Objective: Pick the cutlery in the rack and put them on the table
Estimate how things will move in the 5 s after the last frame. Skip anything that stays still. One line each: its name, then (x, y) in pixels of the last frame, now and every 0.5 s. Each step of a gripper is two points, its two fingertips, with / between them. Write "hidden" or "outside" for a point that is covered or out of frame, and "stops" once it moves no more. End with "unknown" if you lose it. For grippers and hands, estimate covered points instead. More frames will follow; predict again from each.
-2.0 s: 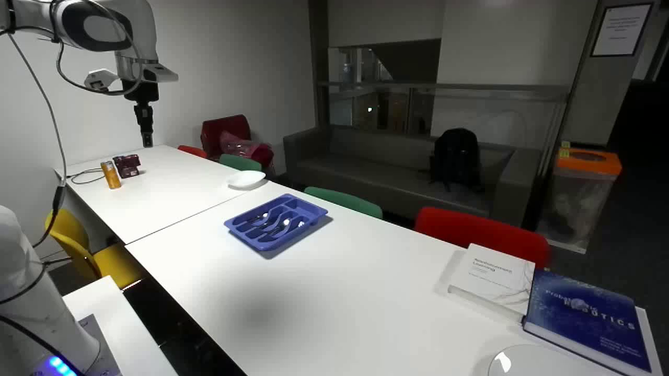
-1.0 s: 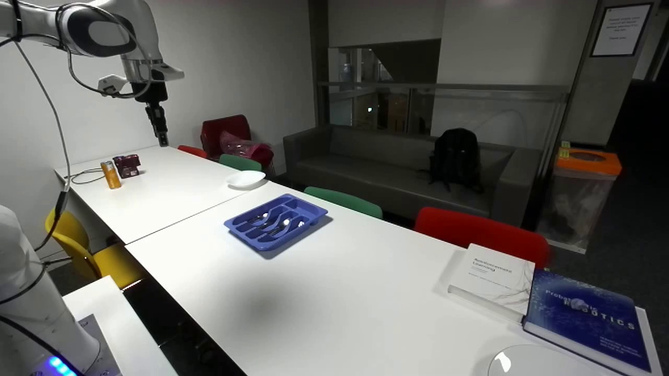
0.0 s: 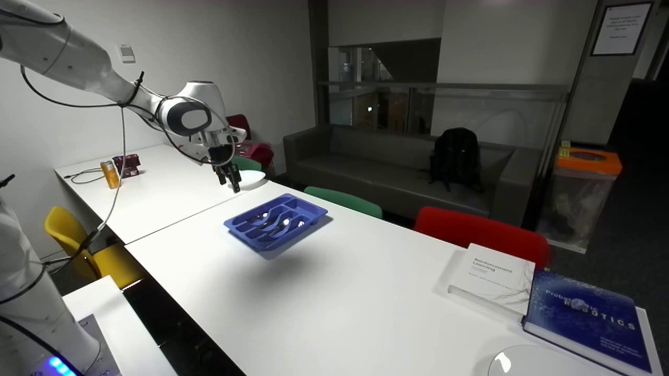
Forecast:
gripper: (238, 192)/(225, 184) (242, 197)/(229, 189) (248, 194)/(234, 188) (258, 204)/(243, 199) (273, 212)/(256, 207) (285, 220)/(269, 215) (287, 229)/(272, 222) (292, 231)/(278, 225) stops

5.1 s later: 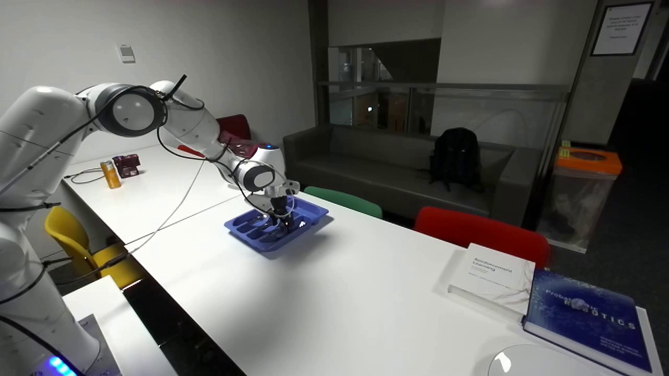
metal fork: (287, 233) (287, 233) (287, 233) (286, 232) (284, 231) (282, 215) (277, 188) (280, 189) (285, 194) (286, 205) (286, 218)
gripper: (289, 234)/(276, 226) (288, 239)/(275, 230) (286, 240)/(275, 232) (284, 237)/(278, 234) (282, 237)/(280, 236) (284, 220)/(282, 219) (276, 191)/(274, 191) (282, 189)/(280, 188) (288, 194)/(285, 194) (290, 204)/(287, 204) (287, 220)/(284, 219)

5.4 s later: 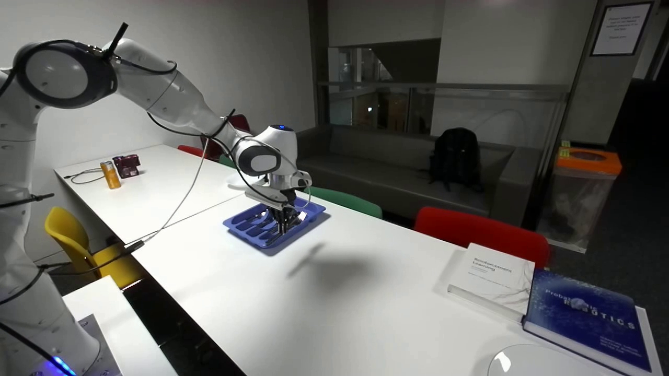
metal fork: (286, 229) (285, 239) (281, 245) (285, 248) (288, 250) (292, 253) (292, 257) stops
gripper: (285, 234)/(283, 233) (283, 244)/(281, 243) (280, 250)/(277, 249) (284, 252)/(282, 250) (288, 254)/(286, 253) (293, 255)/(290, 254) (292, 259)/(290, 258) (294, 263)/(289, 260) (302, 257)/(287, 248) (301, 226)/(286, 216) (279, 205)/(271, 195)

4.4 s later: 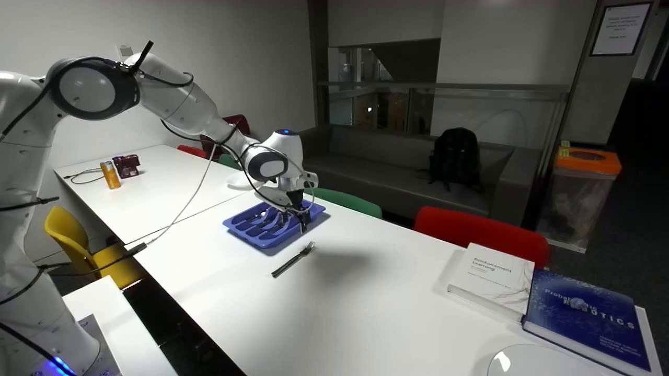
gripper: (304, 233)/(287, 224) (284, 207)/(275, 197) (272, 208)/(266, 198) (274, 223)/(268, 214) (274, 224)/(267, 215) (274, 224)/(267, 215) (276, 227)/(268, 218) (279, 229)/(270, 221) (280, 232)/(271, 224) stops

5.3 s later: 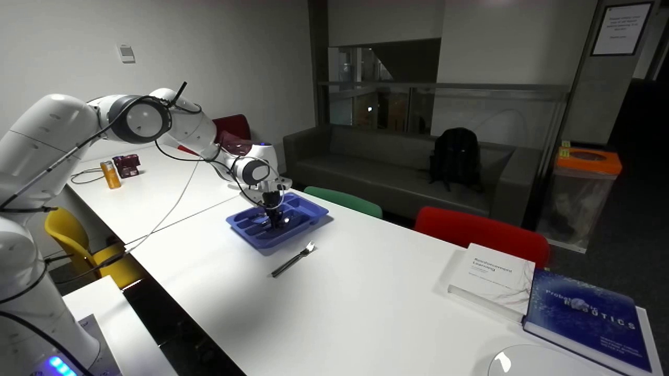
large metal spoon: (273, 228) (273, 221) (274, 206) (281, 204) (286, 203) (286, 212) (286, 221) (288, 224) (293, 229) (298, 237) (302, 249)
gripper: (277, 229)/(275, 227) (279, 223)/(276, 221) (278, 205)/(276, 204) (288, 197)/(286, 196) (294, 201)/(291, 200) (293, 217)/(290, 215) (292, 221)/(289, 218) (292, 225)/(289, 223) (299, 229)/(296, 227) (306, 237)/(303, 235) (311, 252)/(307, 249)

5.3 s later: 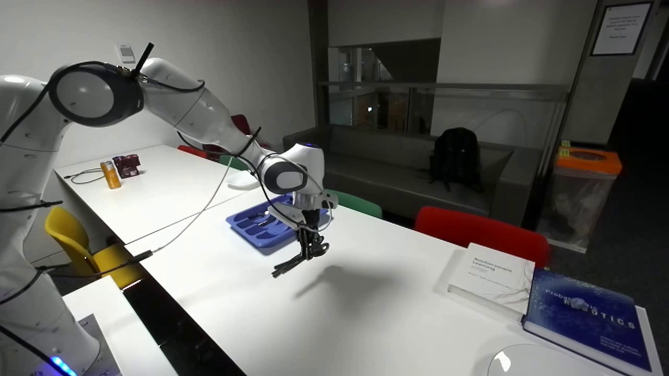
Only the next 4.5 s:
large metal spoon: (304, 257) (309, 260) (312, 264) stops
gripper: (310, 260)/(306, 257) (314, 262)/(310, 259) (317, 266)/(313, 263) (320, 268)/(311, 262) (325, 255)/(309, 244) (309, 218)/(299, 207) (293, 213)/(285, 203) (293, 215)/(287, 205) (282, 218)/(277, 207) (273, 220)/(269, 210)

